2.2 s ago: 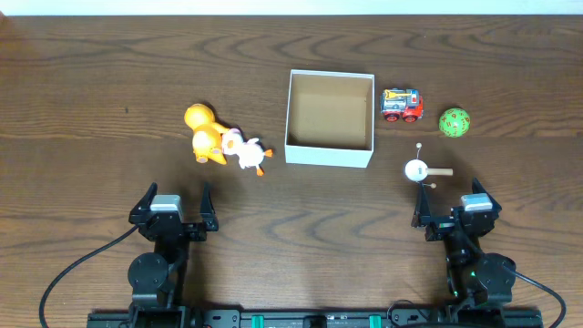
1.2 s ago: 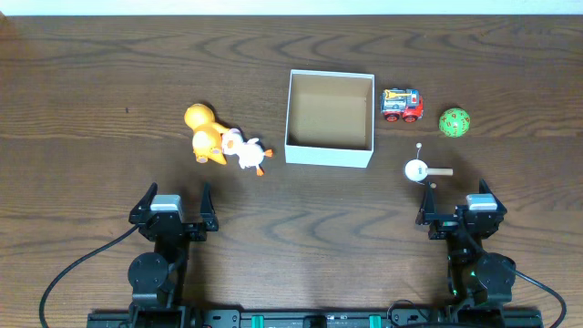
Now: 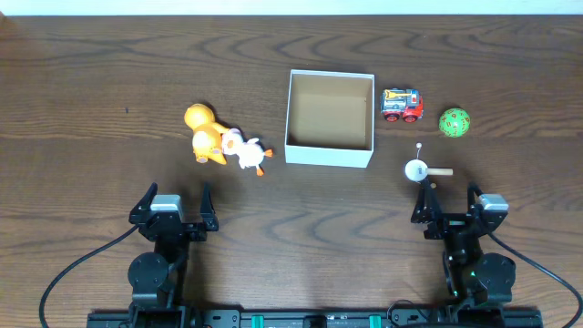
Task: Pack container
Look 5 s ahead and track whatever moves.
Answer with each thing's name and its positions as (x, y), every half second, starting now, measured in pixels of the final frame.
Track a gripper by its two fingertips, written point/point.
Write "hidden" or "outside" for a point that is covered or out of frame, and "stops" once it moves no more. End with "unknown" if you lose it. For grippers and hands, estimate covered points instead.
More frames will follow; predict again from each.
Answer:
red toy fire truck: (402, 105) (402, 105) (402, 105) (402, 105) (402, 105) (402, 105) (402, 105) (401, 101) (401, 96) stops
robot's right gripper: (424, 180)/(467, 183) (431, 179)/(474, 185) (454, 134)/(506, 142) (439, 67)/(493, 72) (445, 78)/(499, 80) (421, 77)/(468, 59) (408, 106)/(433, 68) (401, 96)/(427, 61) (407, 64)/(446, 36) (428, 63)/(472, 54) (418, 86)/(458, 78)

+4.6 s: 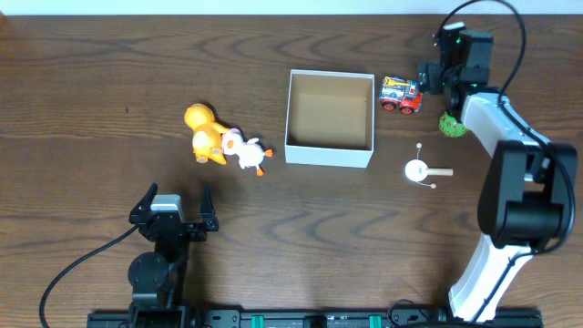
red toy fire truck: (401, 96) (396, 94) (394, 93) (394, 93) (394, 93) (394, 93) (392, 93) (388, 89) (389, 77) (384, 62) (347, 63)
robot's right gripper: (424, 70)/(466, 62) (418, 89)/(458, 81) (426, 57)/(471, 47) (401, 98)/(430, 65) (394, 103)/(415, 67) (390, 108)/(410, 73) (387, 112)/(404, 85) (386, 103)/(400, 84) (390, 95)/(404, 75) (396, 70)/(415, 48) (333, 83)/(350, 62)

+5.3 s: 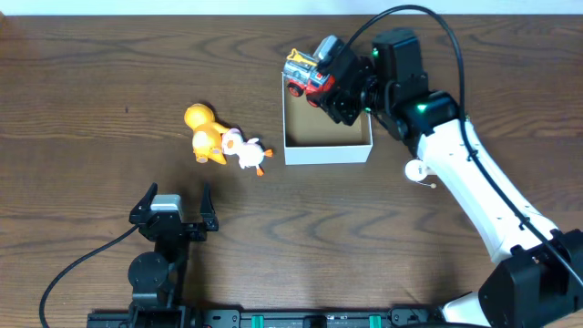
red toy fire truck: (310, 78) (311, 94) (320, 114) (322, 124) (330, 108) (344, 102) (354, 103) (354, 103) (353, 104) (352, 111) (353, 121)
robot's right gripper: (309, 95)/(326, 72) (311, 109)/(328, 92) (319, 127)/(338, 114) (322, 134)/(341, 123) (327, 115)/(348, 105) (336, 110)/(361, 106) (344, 112)/(369, 109) (344, 113)/(369, 110) (341, 110)/(367, 107) (339, 109)/(368, 106) (337, 103)/(359, 100)

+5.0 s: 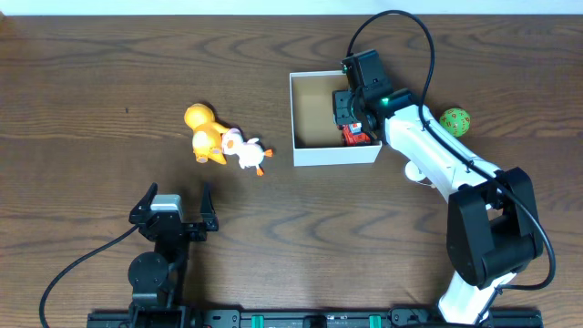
red toy fire truck: (353, 121) (353, 121) hidden hidden hidden (362, 112) hidden (358, 115) stops
robot's right gripper: (337, 103)/(360, 101) (320, 114)/(332, 106) (314, 122)/(316, 120) (325, 120)/(326, 119) (331, 117)/(332, 116) (302, 116)/(304, 114) (309, 98)/(314, 95) (329, 103)/(329, 103) (342, 101)/(342, 101) stops

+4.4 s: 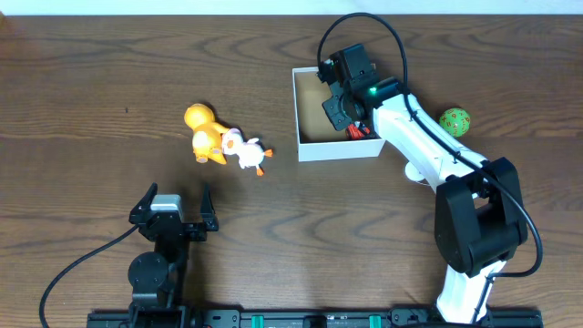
green patterned ball: (455, 122) (455, 122) (455, 122) (455, 122) (455, 122) (455, 122) (455, 122) (452, 122) (449, 122) (435, 103) (376, 85)
robot's right gripper: (341, 106)/(341, 106) (339, 106)/(339, 106) (350, 99)/(350, 99) (357, 98)/(357, 98) (344, 100)/(365, 87) (390, 75)/(425, 71) (434, 109)/(475, 117) (433, 117)/(470, 122) (448, 120)/(453, 121) (434, 104)/(438, 105) (363, 83)/(369, 80)

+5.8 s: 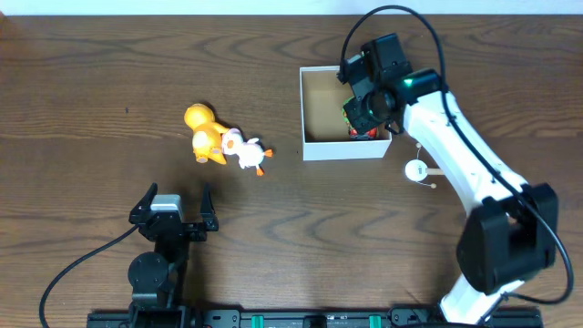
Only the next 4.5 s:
green patterned ball: (358, 111) hidden hidden hidden (327, 133) (336, 126) stops
robot's right gripper: (354, 116)/(359, 113) (346, 130)/(367, 118) (347, 137)/(369, 124) (345, 130)/(372, 114) (349, 116)/(359, 110) (335, 108)/(335, 108) (396, 131)/(396, 131) (434, 166)/(434, 167) (442, 176)/(446, 182) (444, 175)/(444, 177)

